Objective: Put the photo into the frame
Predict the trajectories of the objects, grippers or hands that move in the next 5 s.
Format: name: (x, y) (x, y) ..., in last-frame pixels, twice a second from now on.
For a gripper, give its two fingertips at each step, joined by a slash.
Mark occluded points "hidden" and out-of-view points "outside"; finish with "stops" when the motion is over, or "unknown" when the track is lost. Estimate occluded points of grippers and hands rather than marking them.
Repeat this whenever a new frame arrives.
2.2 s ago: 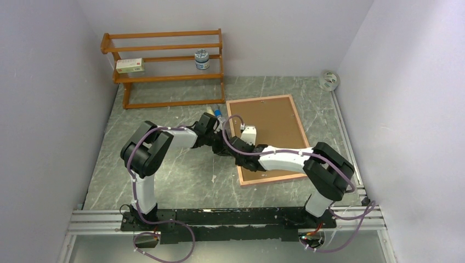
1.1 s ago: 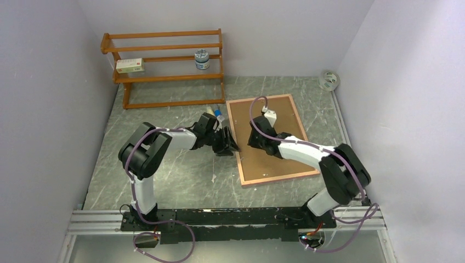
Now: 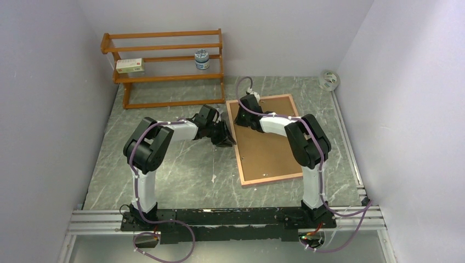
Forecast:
robot's left gripper: (231, 146)/(235, 144) (231, 145)/(234, 144) (227, 145)/(233, 142) (225, 151)/(232, 147) (232, 152)/(237, 149) (234, 153)/(238, 151) (235, 153)/(237, 151) (232, 151)/(240, 148) (224, 103)/(235, 104) (234, 96)/(247, 102) (240, 91)/(252, 101)
robot's right gripper: (235, 121)/(236, 121) (233, 120)/(234, 120) (240, 111)/(247, 113) (246, 140)/(249, 141) (242, 156)/(243, 157) (241, 157)/(241, 157) (241, 156)/(243, 157) (277, 128)/(282, 132) (286, 117)/(295, 126) (286, 149)/(299, 161) (284, 165)/(298, 177)

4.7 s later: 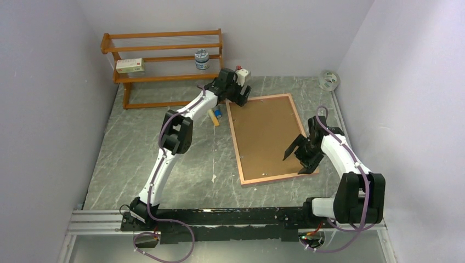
pink picture frame with photo: (269, 137) (269, 137) (269, 137) (273, 147) (276, 156) (272, 157) (268, 157) (251, 154) (245, 150) stops
yellow stick: (213, 116) (213, 116) (213, 116) (213, 116) (213, 116) hidden hidden (206, 114) (198, 114) (190, 114) (190, 114)
small blue and grey block: (217, 111) hidden (217, 111) hidden hidden hidden hidden (214, 110) (205, 110) (197, 110) (197, 110)
robot's left gripper: (235, 93)/(247, 102) (243, 97)/(255, 108) (244, 100)/(254, 109) (243, 106)/(252, 113) (239, 123)/(248, 128) (235, 125)/(239, 127) (223, 129)/(226, 130) (201, 140)/(204, 141) (189, 153)/(192, 152) (191, 160)/(200, 157) (193, 156)/(196, 155)
robot's right gripper: (285, 160)/(299, 172) (284, 166)/(298, 178) (284, 168)/(299, 180) (288, 165)/(300, 178) (300, 141)/(310, 155) (302, 138)/(312, 151) (296, 137)/(305, 149) (284, 132)/(294, 143) (272, 126)/(283, 135) (236, 132)/(246, 137) (205, 138)/(208, 139)

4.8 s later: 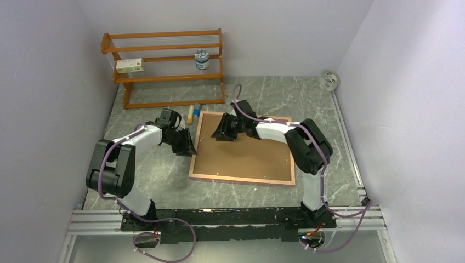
robot's right gripper: (212, 136)/(216, 138) (202, 137)/(204, 138) (201, 138)/(202, 138) (200, 137)/(201, 137) (226, 113)/(233, 115) (286, 136)/(300, 145) (287, 158)/(301, 165) (285, 161)/(298, 167) (289, 161)/(296, 163) (291, 161)/(296, 162) (287, 149)/(298, 153)

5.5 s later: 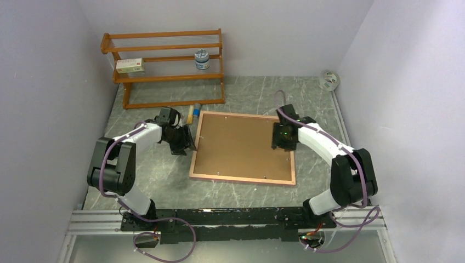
pink picture frame with photo: (244, 147) (244, 147) (244, 147) (244, 147) (243, 146) (242, 144) (247, 140) (247, 136) stops
robot's left gripper: (186, 153)/(196, 149) (178, 147)/(188, 141) (176, 149)/(185, 142) (177, 153)/(186, 146) (181, 158)/(192, 147) (188, 156)/(196, 147) (193, 139)/(194, 136) (193, 134)/(194, 131) (192, 133)/(193, 130) (185, 127)/(187, 113) (163, 117)/(170, 101)
robot's right gripper: (274, 148)/(284, 149) (237, 168)/(245, 160) (234, 182)/(238, 173) (236, 182)/(238, 176) (235, 180)/(236, 177) (227, 172)/(228, 169) (231, 166)/(232, 162) (230, 163)/(238, 149) (236, 151)/(239, 145) (234, 144)/(236, 138) (232, 133)/(236, 127)

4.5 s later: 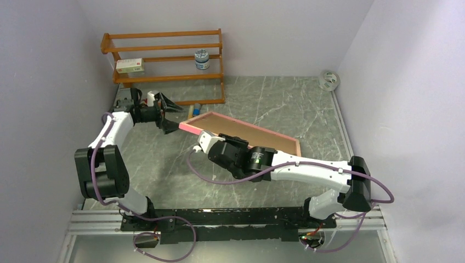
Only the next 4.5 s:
pink picture frame with photo: (246, 139) (245, 136) (248, 130) (252, 131) (248, 139) (238, 149) stops
robot's left gripper: (184, 126)/(186, 110) (163, 117)/(170, 102) (166, 130)/(173, 114) (174, 137)/(181, 122) (185, 147)/(193, 133) (191, 148)/(198, 134) (191, 147)/(199, 133) (179, 144)/(191, 133) (151, 122)/(169, 114) (123, 142)/(146, 135)
robot's right gripper: (234, 143)/(236, 137) (232, 132)/(236, 126) (230, 117)/(235, 114) (257, 101)/(262, 101) (269, 115)/(273, 116) (258, 142)/(266, 148) (260, 138)/(272, 145) (274, 132)/(289, 140) (290, 118)/(306, 126) (322, 114)/(344, 128)

